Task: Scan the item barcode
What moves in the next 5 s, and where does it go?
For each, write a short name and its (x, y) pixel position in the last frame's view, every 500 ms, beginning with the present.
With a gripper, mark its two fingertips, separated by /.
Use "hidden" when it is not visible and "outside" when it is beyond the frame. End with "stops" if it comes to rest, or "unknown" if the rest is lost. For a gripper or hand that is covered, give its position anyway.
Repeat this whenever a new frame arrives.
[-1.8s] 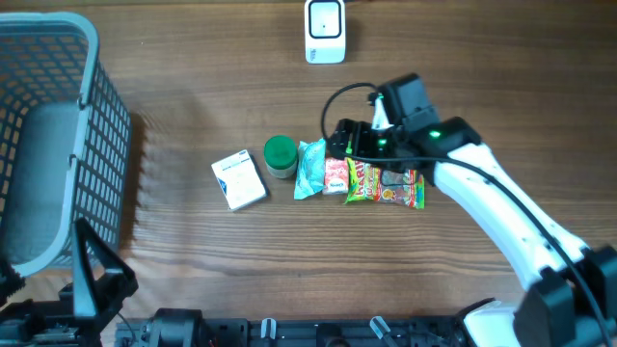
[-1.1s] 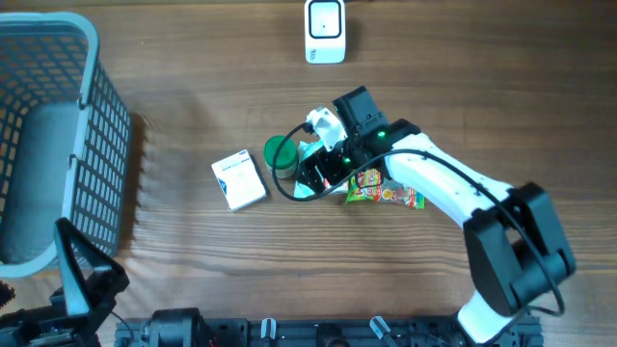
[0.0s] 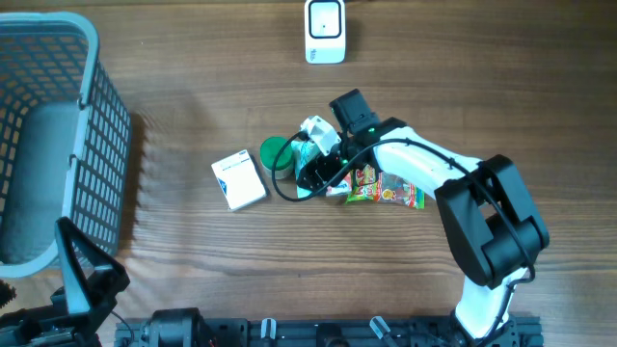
teal packet: (308, 168) (309, 166) (316, 151) (325, 174) (331, 189) (331, 161) (346, 94) hidden (325, 10) hidden (566, 141)
robot's left gripper: outside/(55, 216) outside/(56, 215) outside/(56, 214) (11, 208)/(96, 187) (133, 194)/(191, 189) (152, 208)/(206, 205) (162, 231)/(212, 227) stops
robot's right gripper: (299, 185)/(322, 160) (298, 170)/(316, 154) (312, 146)/(313, 146) (336, 153)/(338, 152) (319, 185)/(321, 184) (324, 162)/(326, 160) (343, 77)/(346, 75) outside (320, 7)/(322, 5) (397, 14)/(400, 12) (598, 105)/(601, 107)

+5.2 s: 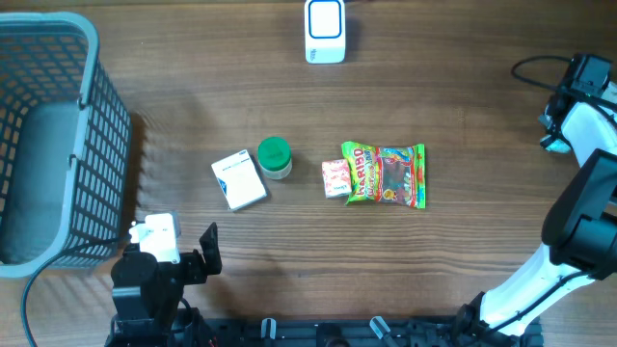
Haribo candy bag: (385, 175) (385, 175) (385, 175) (385, 175) (379, 165) (350, 113) (330, 139) (313, 185) (288, 143) (287, 53) (296, 27)
robot's right gripper: (571, 124)/(586, 135) (473, 64)/(520, 84) (375, 137)/(418, 154) (373, 169)/(408, 198) (374, 172)/(379, 187) (344, 134)/(345, 134) (314, 174)/(313, 172) (301, 180)/(300, 179) (288, 157)/(288, 156) (284, 60)/(284, 61) (308, 1)/(309, 2)

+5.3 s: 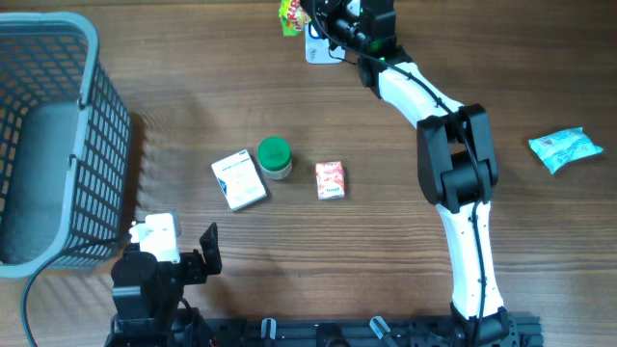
Haribo candy bag: (301, 12) (367, 47) (556, 111) (568, 170) (573, 184) stops
small red tissue pack: (330, 180) (330, 180) (330, 180) (330, 180) (330, 180) (330, 180) (330, 180) (330, 180) (330, 180) (327, 179) (324, 165)
robot's right gripper: (300, 3)/(300, 4) (364, 25)/(365, 26) (596, 129)/(597, 130) (569, 153)/(581, 193) (465, 82)/(493, 123) (341, 135)/(388, 149) (315, 171)/(358, 170) (315, 161)/(345, 174) (327, 161)/(352, 175) (331, 172)/(332, 172) (319, 145)/(320, 146)

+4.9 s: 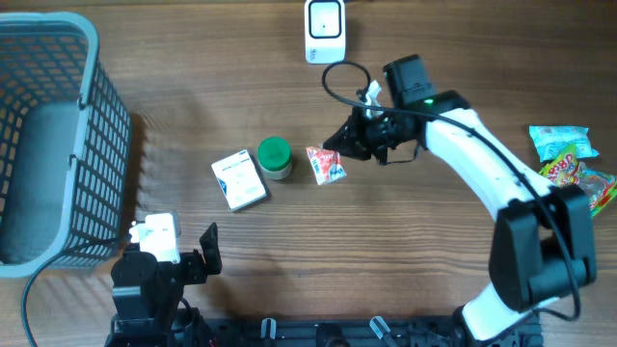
small red tissue pack: (326, 165) (319, 166) (316, 85) (314, 21) hidden hidden hidden hidden (562, 103) (543, 102) (536, 102)
robot's right gripper: (325, 147)/(326, 148) (313, 148)/(313, 149) (302, 80)/(301, 79) outside outside (318, 2)/(319, 1) (351, 18)/(352, 17) (556, 59)/(558, 59) (595, 74)/(598, 74) (530, 58)/(580, 76) (330, 98)/(362, 126)

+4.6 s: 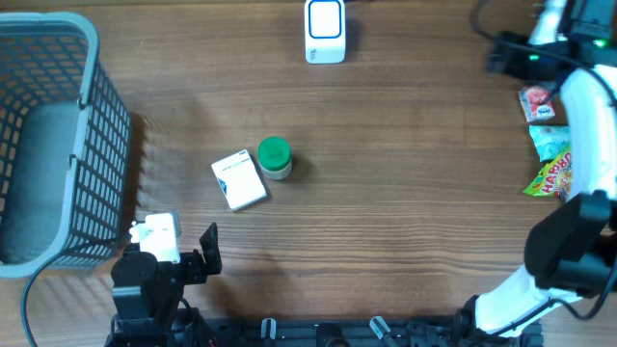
jar with green lid: (275, 157) (275, 157) (275, 157) (282, 160) (317, 174) (337, 172) (344, 168) (343, 167) stops
robot's right gripper: (482, 56)/(527, 72) (309, 109)/(343, 143) (268, 132)/(289, 175) (267, 147)/(278, 170) (298, 170)/(321, 185) (330, 172)/(358, 170) (325, 164)/(370, 156) (321, 134)/(358, 167) (322, 159)/(337, 197) (330, 153)/(348, 191) (325, 159)/(348, 178)

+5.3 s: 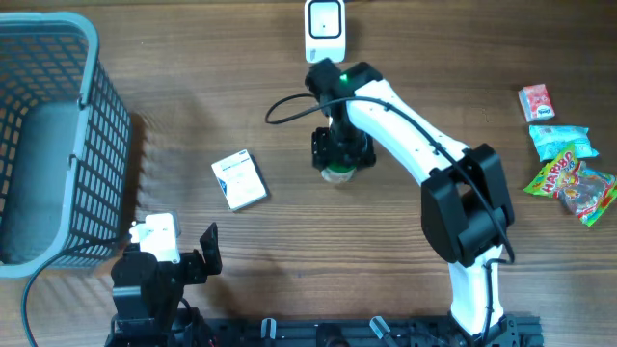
jar with green lid: (338, 164) (344, 139) (344, 139) (344, 139) (343, 140) (355, 141) (367, 142) (379, 143) (376, 142) (363, 136) (355, 131)
robot's right gripper: (324, 168)/(356, 166) (326, 136)/(353, 115) (303, 120)/(347, 97) (343, 125)/(371, 92) (345, 146)/(362, 117) (331, 148)/(353, 119) (338, 138)/(368, 115) (361, 155)/(388, 131) (363, 146)/(386, 132) (337, 117)/(372, 138) (333, 108)/(375, 127)

